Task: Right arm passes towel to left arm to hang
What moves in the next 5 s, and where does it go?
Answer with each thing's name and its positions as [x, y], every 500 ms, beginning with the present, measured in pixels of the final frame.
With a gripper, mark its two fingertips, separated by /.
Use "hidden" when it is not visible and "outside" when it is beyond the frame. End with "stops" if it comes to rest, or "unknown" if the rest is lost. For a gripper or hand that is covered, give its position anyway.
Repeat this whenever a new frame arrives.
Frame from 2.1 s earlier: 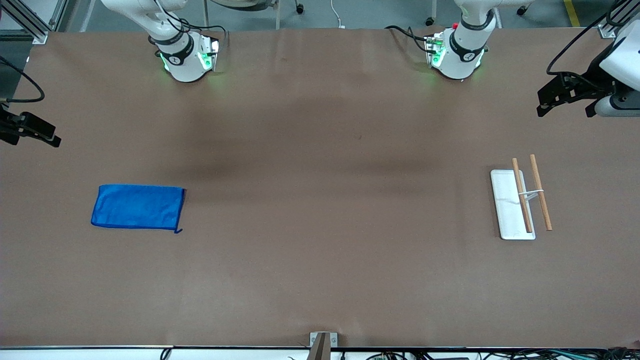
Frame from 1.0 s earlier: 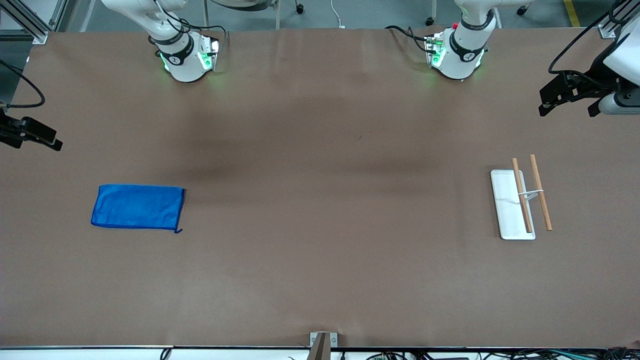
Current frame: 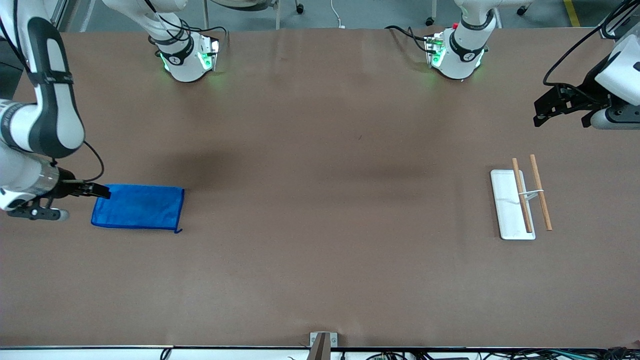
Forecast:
blue towel: [138, 207] [138, 207] [138, 207] [138, 207] [137, 209] [132, 208] [156, 199] [206, 184] [255, 170] [285, 157] [312, 145]
robot's left gripper: [535, 124]/[579, 125] [536, 125]/[580, 125] [535, 125]/[579, 126] [533, 127]/[576, 128] [532, 127]/[576, 128] [529, 127]/[572, 128] [499, 121]/[537, 128] [445, 135]/[466, 153] [412, 146]/[415, 166] [371, 160]/[369, 178] [344, 162]/[340, 177]
robot's right gripper: [80, 193]/[108, 195] [103, 202]/[129, 203] [118, 205]/[140, 206] [127, 206]/[145, 207] [136, 208]/[139, 209] [124, 206]/[127, 207] [144, 198]/[147, 198] [192, 190]/[195, 190] [249, 167]/[250, 166] [297, 142]/[297, 141] [328, 129]/[329, 127]

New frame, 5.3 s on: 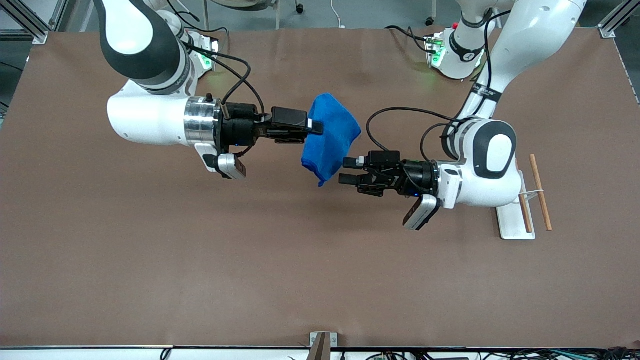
blue towel: [329, 137] [329, 137] [329, 138] [329, 138] [328, 137] [329, 138] [336, 144] [370, 177] [401, 195] [464, 193] [494, 191]
robot's left gripper: [345, 163]/[341, 178] [340, 160]/[336, 172] [339, 157]/[335, 168] [337, 156]/[335, 162] [334, 157]/[332, 163] [332, 160]/[332, 160] [342, 166]/[342, 166] [377, 173]/[377, 174] [426, 187]/[426, 187] [475, 183]/[475, 183] [521, 182]/[522, 182]
robot's right gripper: [328, 130]/[329, 128] [328, 131]/[329, 129] [328, 132]/[329, 130] [329, 133]/[329, 131] [329, 133]/[329, 131] [329, 133]/[329, 131] [329, 133]/[329, 131] [312, 151]/[317, 141] [285, 190]/[296, 186] [234, 210]/[250, 206] [142, 222]/[167, 219]

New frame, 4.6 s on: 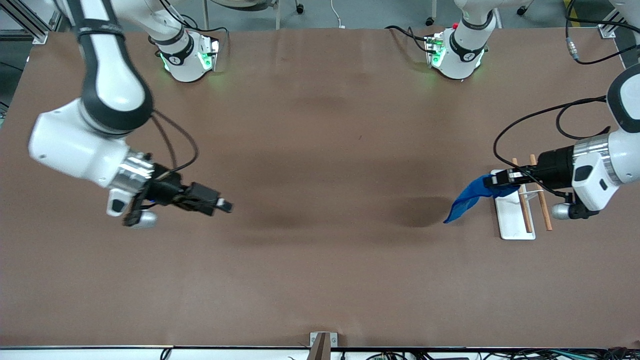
blue towel: [476, 193] [498, 191] [526, 195] [538, 194] [543, 193] [542, 192] [543, 192] [537, 193] [523, 194] stops
robot's left gripper: [483, 183]/[483, 183] [530, 182]/[531, 182] [564, 181]/[565, 181] [587, 181]/[587, 181] [600, 184]/[600, 184] [595, 187]/[595, 187] [601, 190]/[602, 190] [595, 192]/[600, 192] [606, 195]/[633, 200] [619, 189]/outside [588, 163]/[628, 163]
robot's right gripper: [217, 212]/[233, 209] [129, 222]/[155, 220] [62, 206]/[95, 206] [34, 164]/[71, 165] [27, 151]/[63, 153] [24, 144]/[59, 148] [23, 137]/[59, 140] [21, 131]/[57, 133] stops

